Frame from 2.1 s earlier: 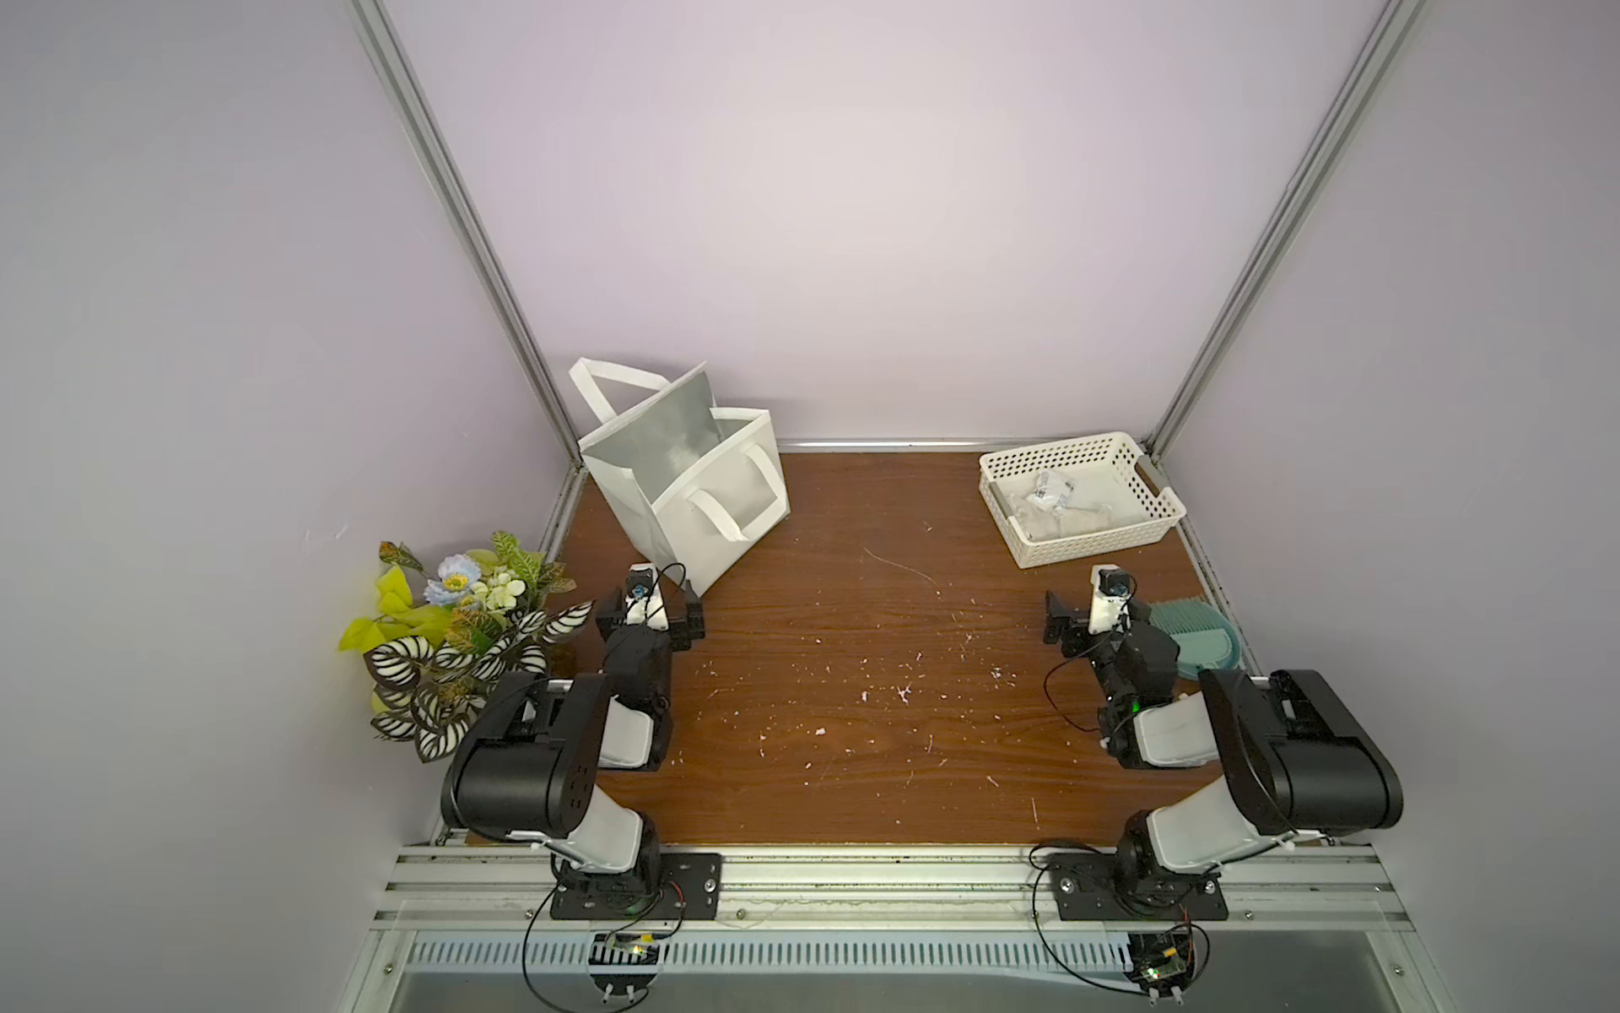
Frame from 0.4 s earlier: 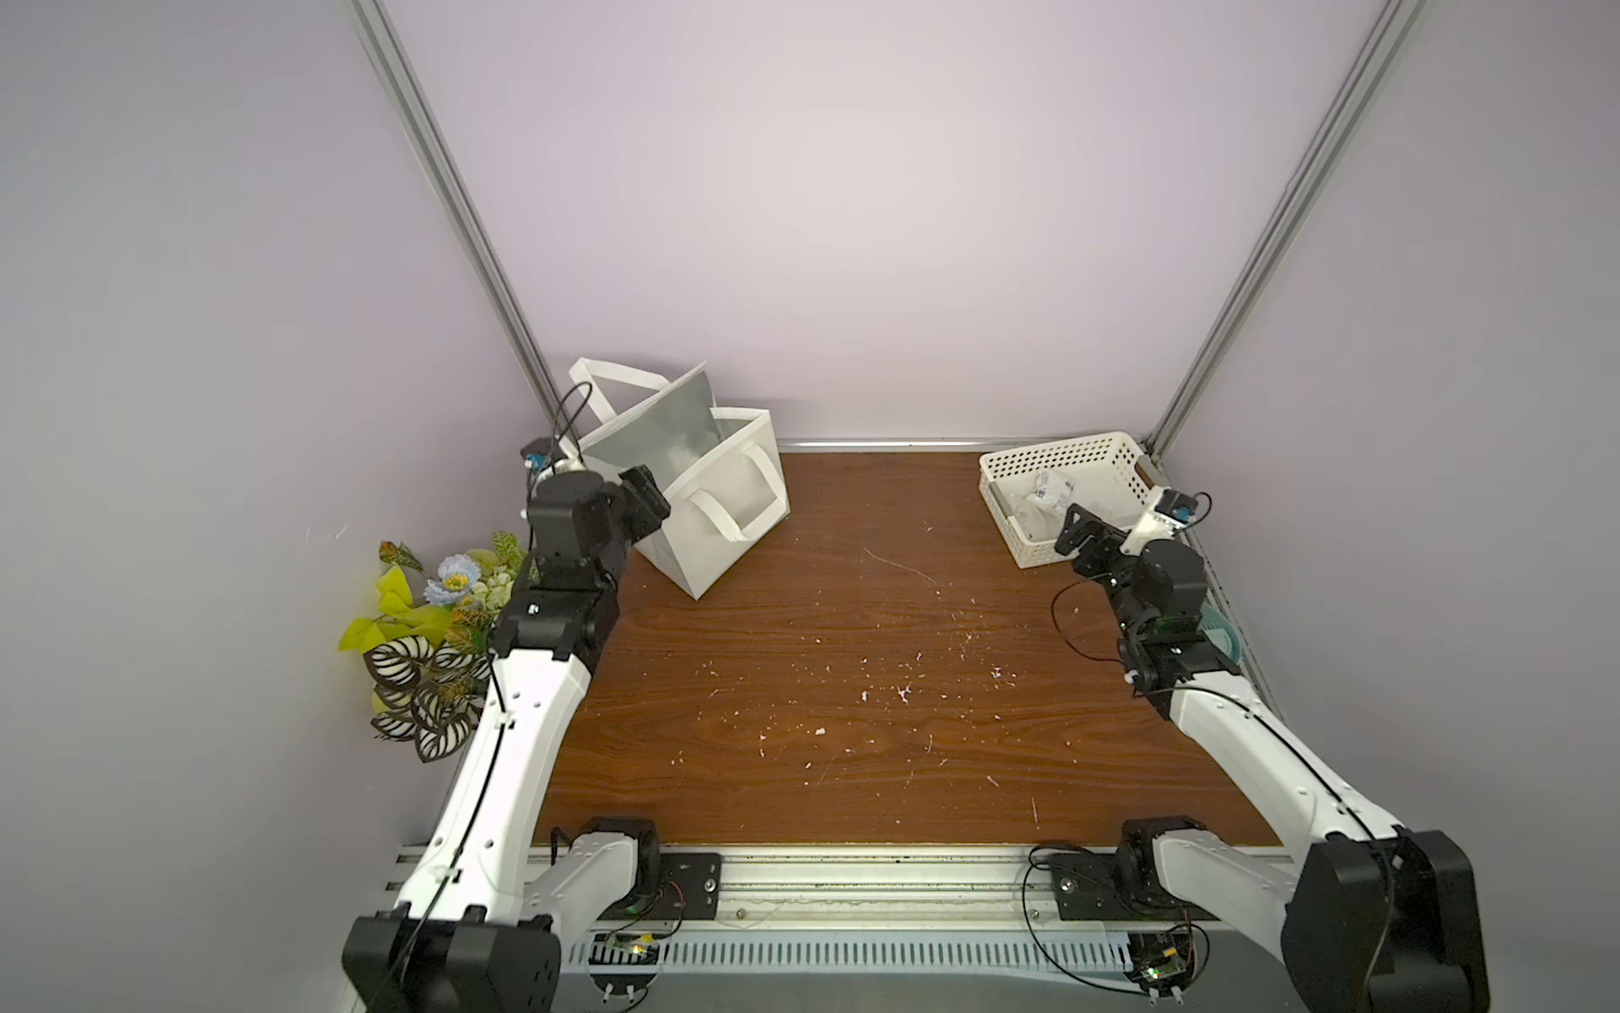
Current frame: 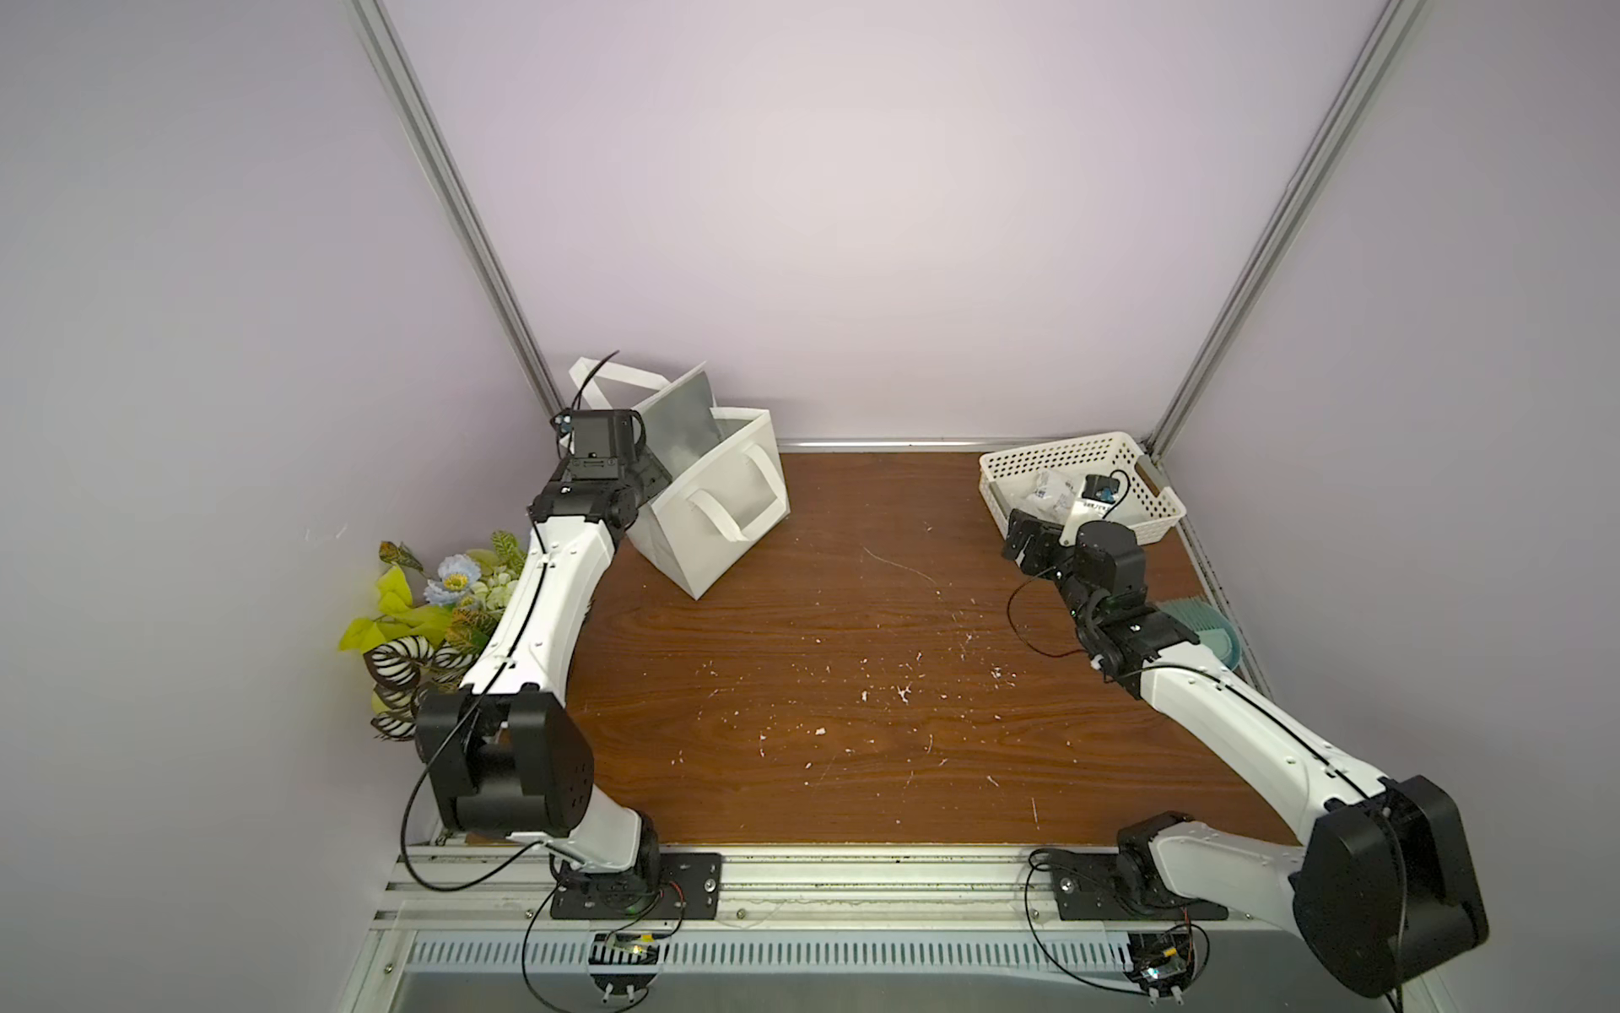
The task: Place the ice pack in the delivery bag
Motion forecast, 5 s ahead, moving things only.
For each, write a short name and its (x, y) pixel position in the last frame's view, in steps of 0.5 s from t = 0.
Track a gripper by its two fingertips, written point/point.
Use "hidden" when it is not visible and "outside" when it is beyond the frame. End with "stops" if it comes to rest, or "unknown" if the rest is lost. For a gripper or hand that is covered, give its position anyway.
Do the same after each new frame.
white insulated delivery bag: (688, 486) (696, 484) (759, 514) (770, 534) (775, 544) (795, 564) (815, 582) stops
white perforated basket: (1081, 496) (1081, 496) (1081, 496) (1046, 530) (1005, 570) stops
white ice pack: (1050, 494) (1050, 494) hidden hidden hidden hidden (980, 572) (980, 571) (992, 547) (984, 503) (919, 466)
robot's left gripper: (610, 493)/(648, 465) (644, 479)/(649, 476) (684, 502)/(686, 502) (685, 509)/(686, 509) (698, 522)/(699, 522) (729, 542)/(731, 542) (735, 551)/(736, 551) stops
robot's right gripper: (1013, 513)/(1075, 525) (1013, 499)/(1077, 510) (985, 511)/(1027, 512) (958, 550)/(981, 549) (891, 603)/(941, 604) (957, 539)/(1012, 553) (951, 547)/(1002, 560) (965, 554)/(996, 564) (988, 537)/(1012, 544) (989, 506)/(1012, 511) (918, 459)/(941, 458)

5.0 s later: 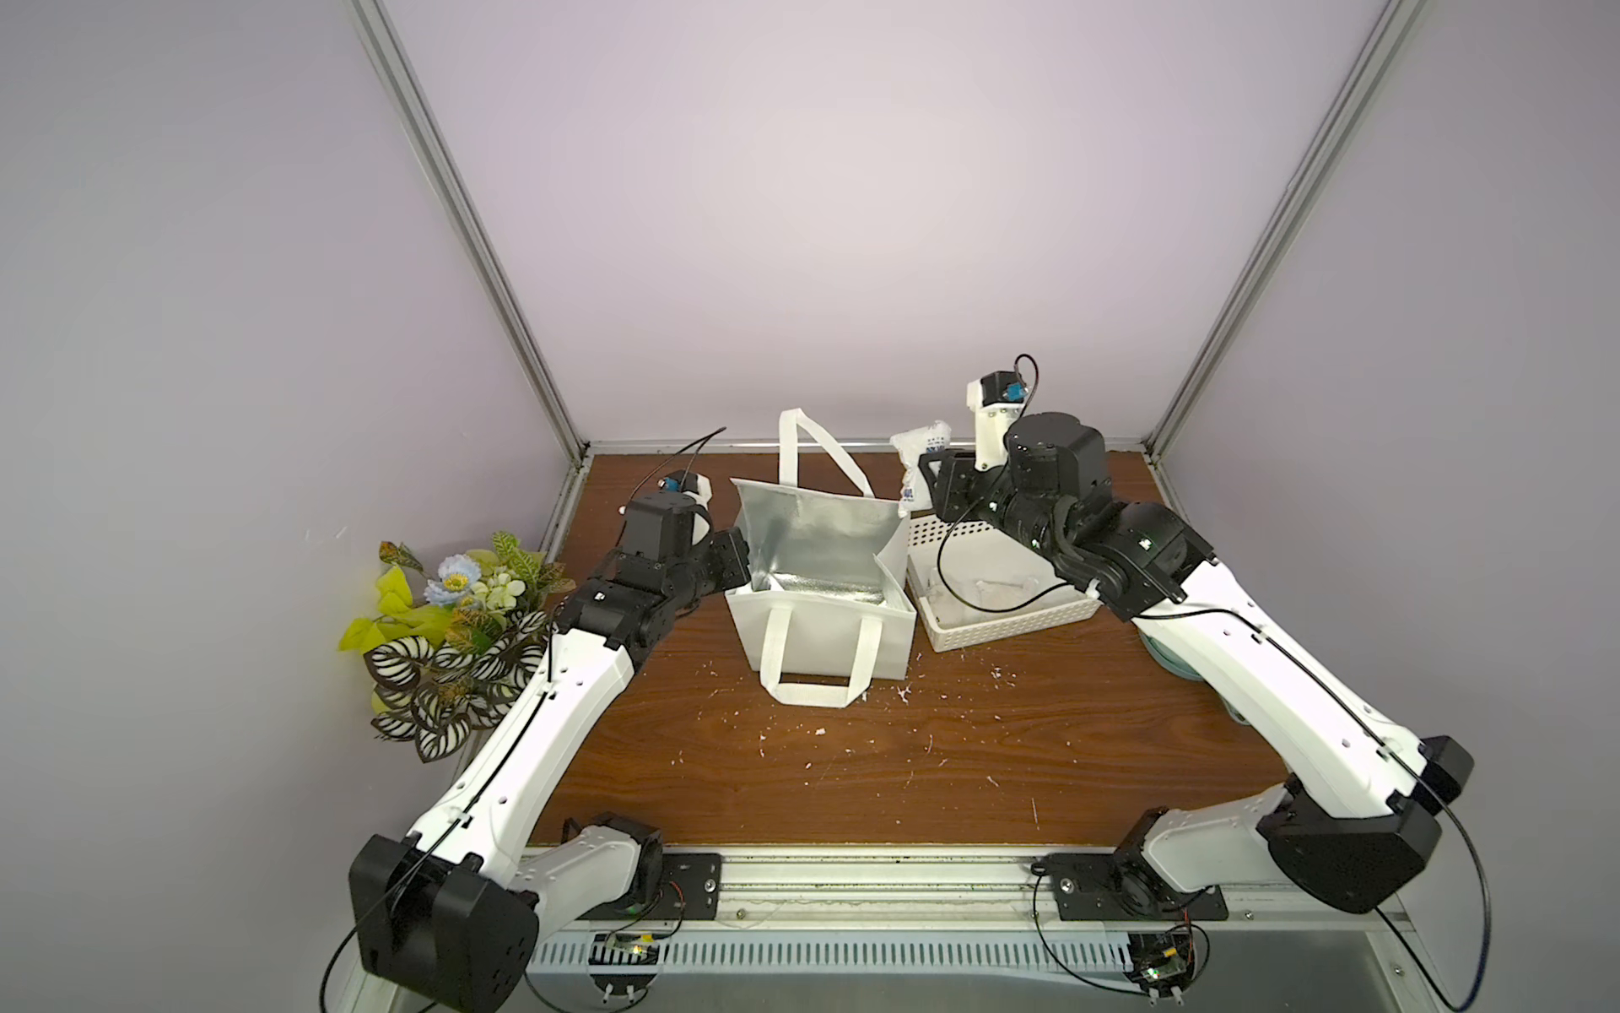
white ice pack: (919, 466) (800, 534) hidden hidden hidden hidden hidden hidden hidden hidden hidden
white ice pack: (947, 598) hidden hidden hidden (947, 598) (947, 598) (945, 599) (941, 593) (954, 530) (875, 502) hidden
robot's right gripper: (918, 459)/(941, 458) (802, 545)/(820, 533) (767, 572)/(793, 551) (774, 549)/(819, 513) (953, 468)/(1013, 461) (938, 553)/(985, 556) (920, 591)/(966, 592) (916, 597)/(945, 595) (940, 531)/(973, 528) (830, 479)/(861, 449) (799, 589)/(816, 556)

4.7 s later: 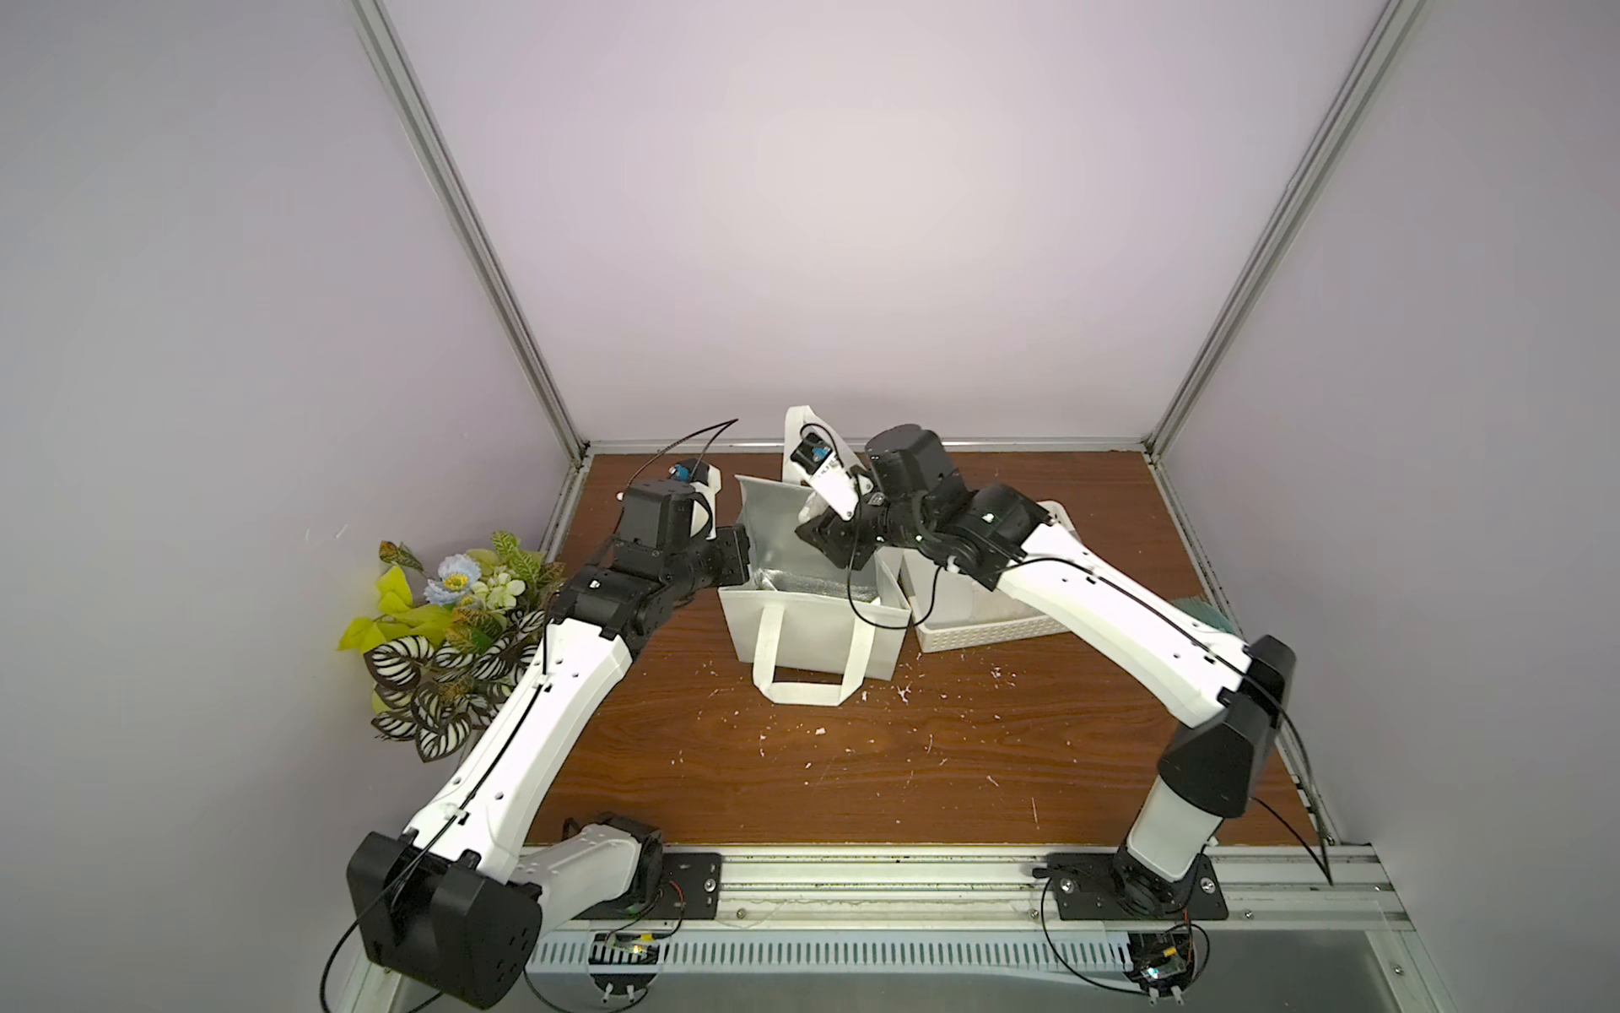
robot's right gripper: (800, 528)/(823, 497) (805, 601)/(821, 568) (815, 634)/(842, 586) (804, 544)/(848, 486) (968, 470)/(1035, 467) (985, 535)/(1032, 576) (980, 574)/(1017, 622) (970, 564)/(1011, 607) (965, 556)/(1009, 597) (979, 583)/(1017, 616) (991, 570)/(1010, 584)

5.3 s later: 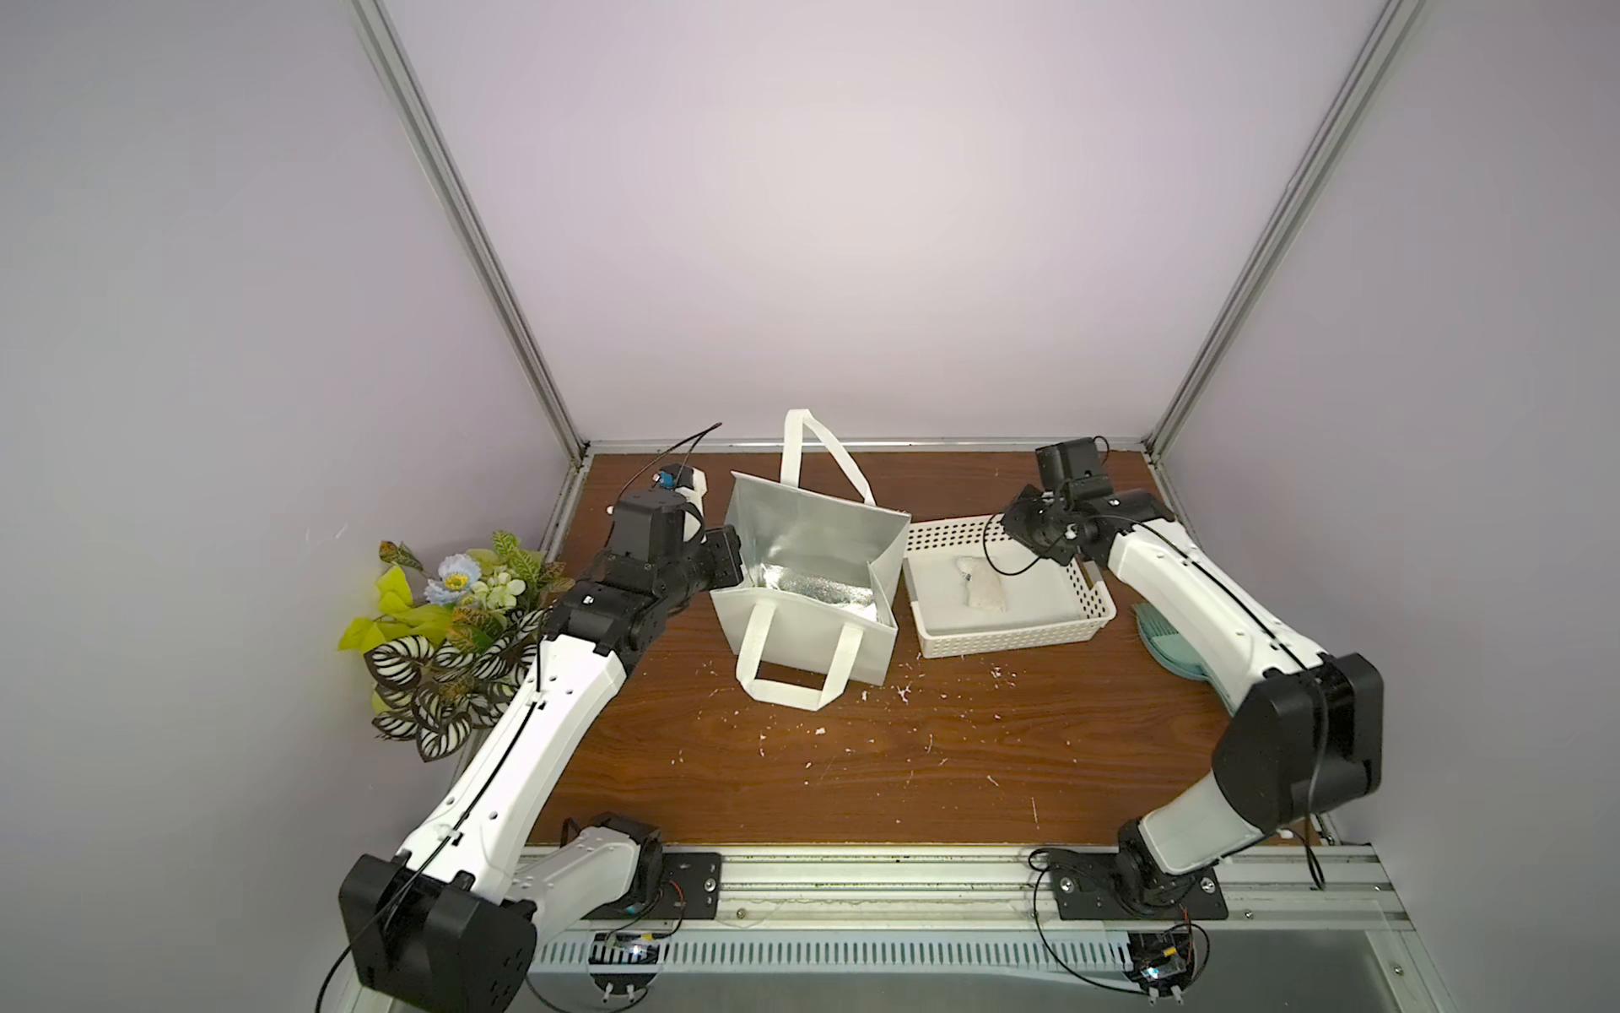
white ice pack: (975, 582) (982, 581) (983, 581) (986, 568) (962, 502) (835, 484) (802, 557) hidden hidden hidden hidden
robot's right gripper: (1013, 522)/(1024, 529) (960, 536)/(1006, 547) (962, 586)/(1007, 585) (970, 586)/(997, 584) (963, 501)/(994, 496) (806, 511)/(828, 483) (813, 595)/(831, 566) (819, 637)/(839, 608) (802, 582)/(835, 537) (867, 593)/(910, 544) (875, 620)/(902, 587)

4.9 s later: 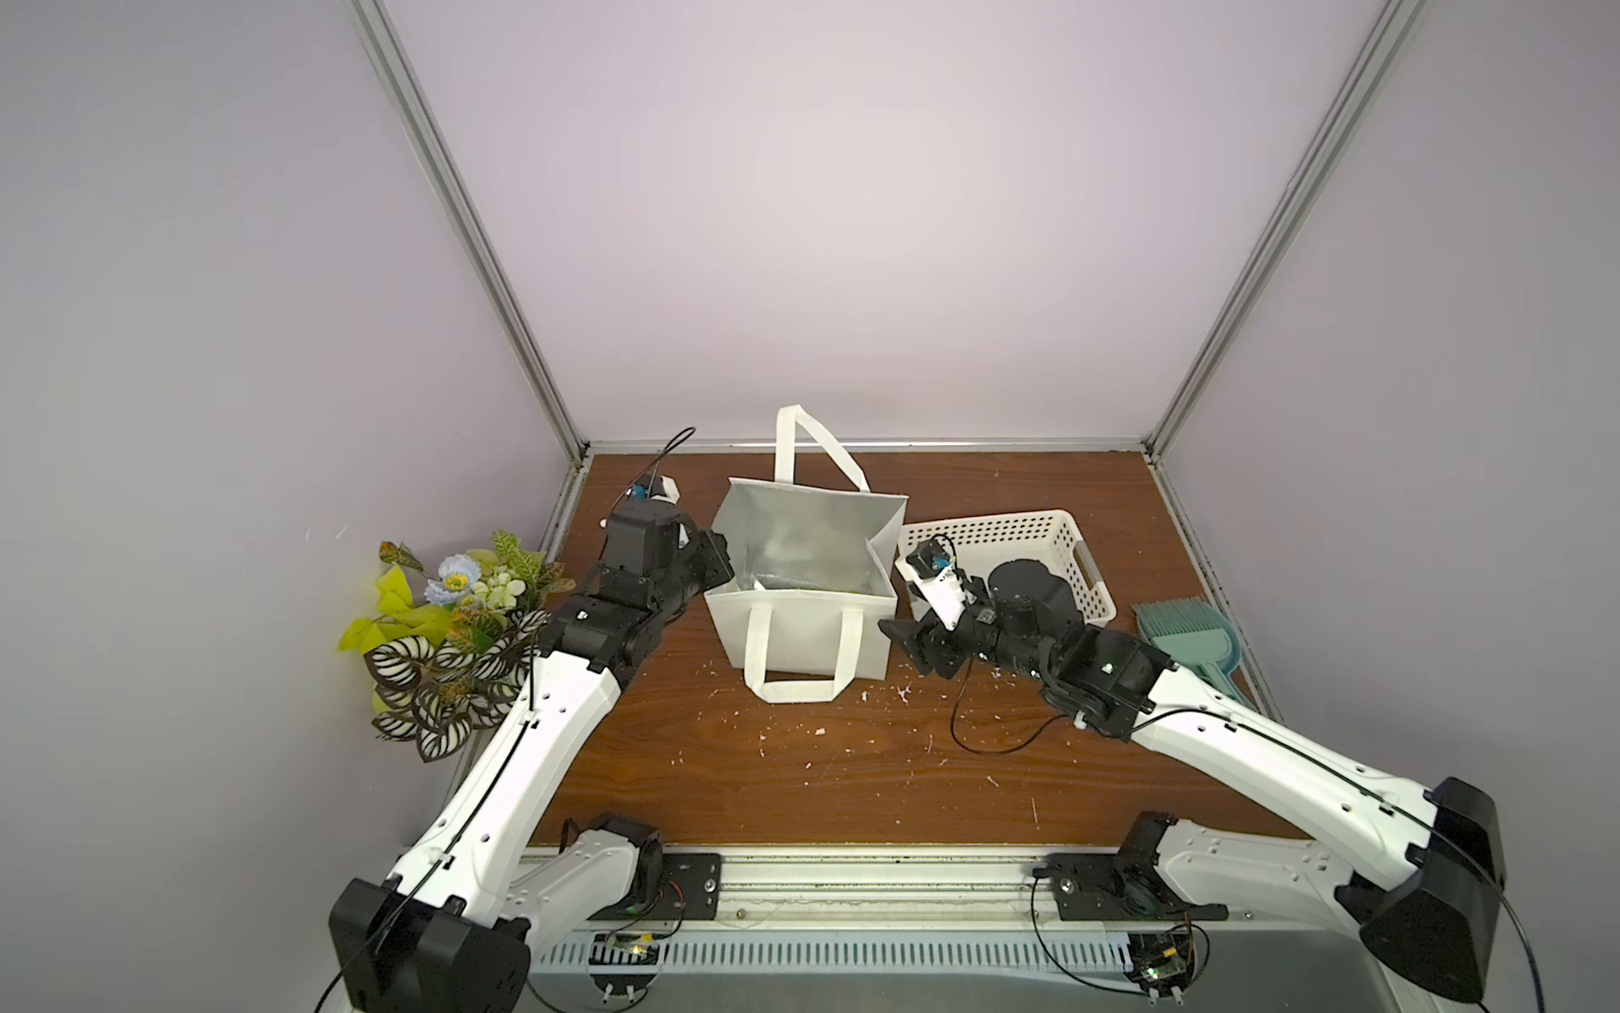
white insulated delivery bag: (805, 577) (807, 567) (818, 567) (823, 566) (837, 555) (861, 562) stops
white perforated basket: (1005, 582) (1005, 582) (1007, 582) (1014, 582) (1031, 572) (1045, 565) stops
robot's left gripper: (709, 543)/(720, 538) (698, 521)/(726, 517) (703, 516)/(740, 517) (694, 473)/(731, 477) (715, 463)/(747, 468) (731, 477)/(757, 482) (759, 496)/(781, 502) (767, 497)/(784, 502) (771, 495)/(778, 497) (773, 496)/(774, 496) (763, 487)/(763, 488)
robot's right gripper: (879, 624)/(909, 588) (876, 592)/(880, 587) (901, 557)/(902, 555) (904, 542)/(906, 539) (938, 521)/(939, 520) (945, 516)/(951, 509) (943, 516)/(949, 510) (942, 517)/(949, 510) (940, 519)/(945, 513) (937, 522)/(950, 509) (920, 510)/(965, 472)

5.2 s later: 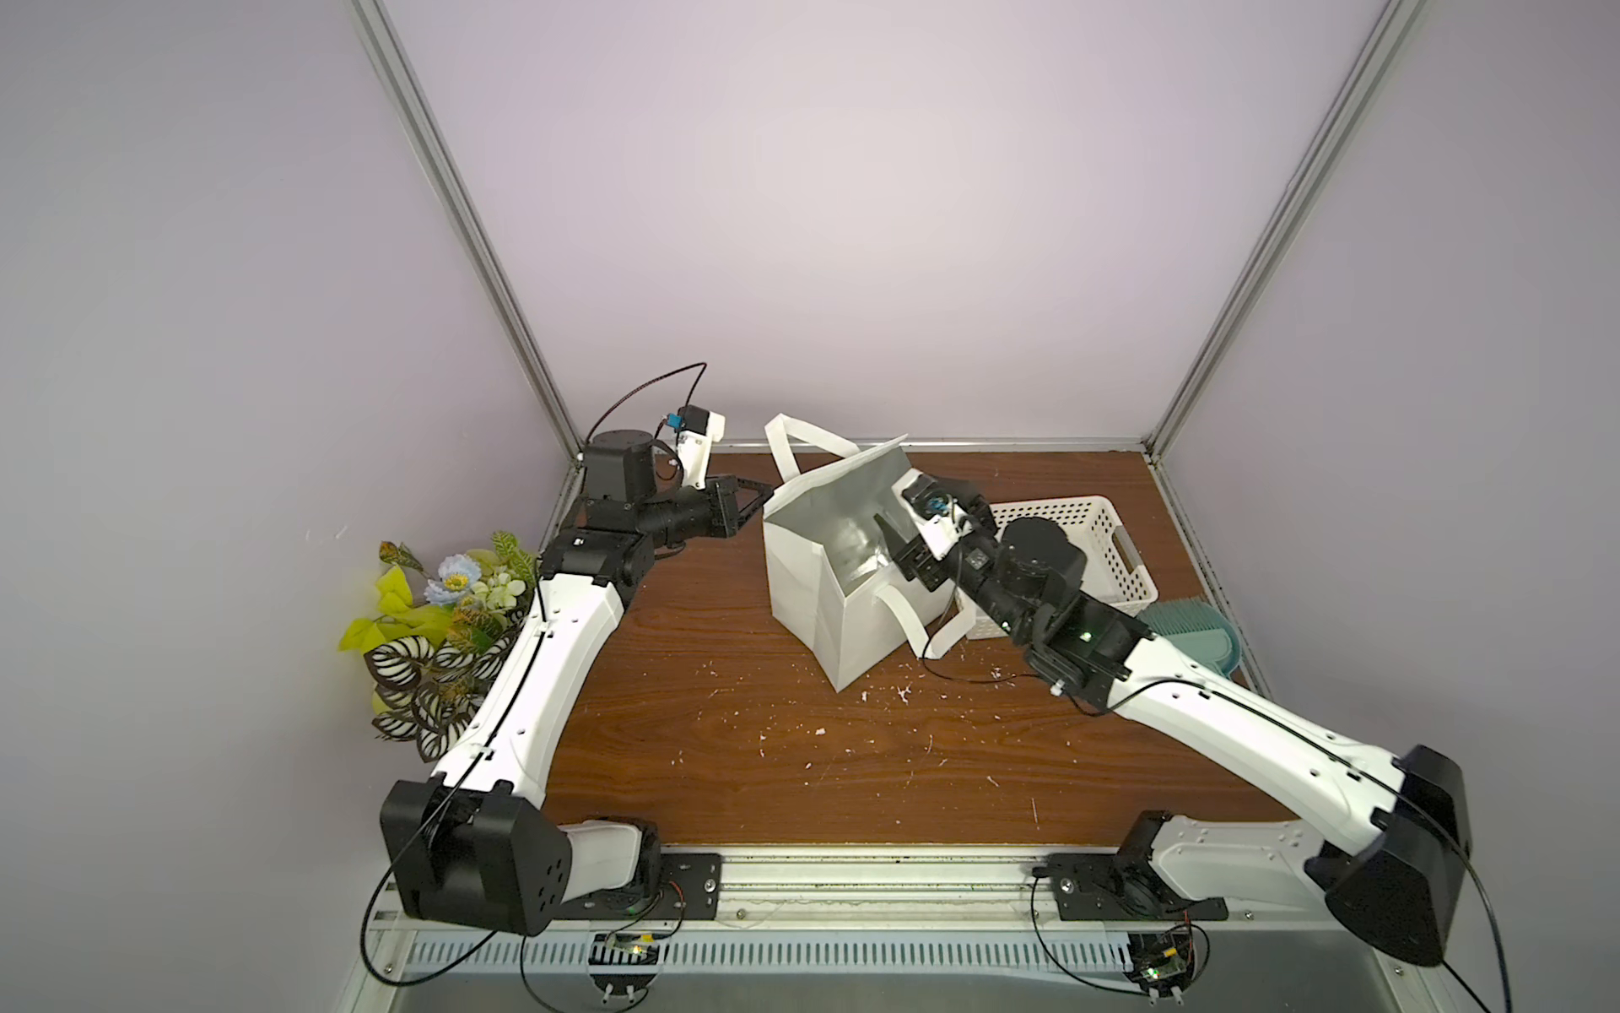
robot's right gripper: (874, 517)/(918, 476) (793, 528)/(822, 487) (768, 531)/(787, 495) (761, 529)/(776, 497) (757, 522)/(770, 496) (754, 520)/(768, 493) (753, 517)/(767, 491) (749, 514)/(763, 491) (754, 521)/(764, 503) stops

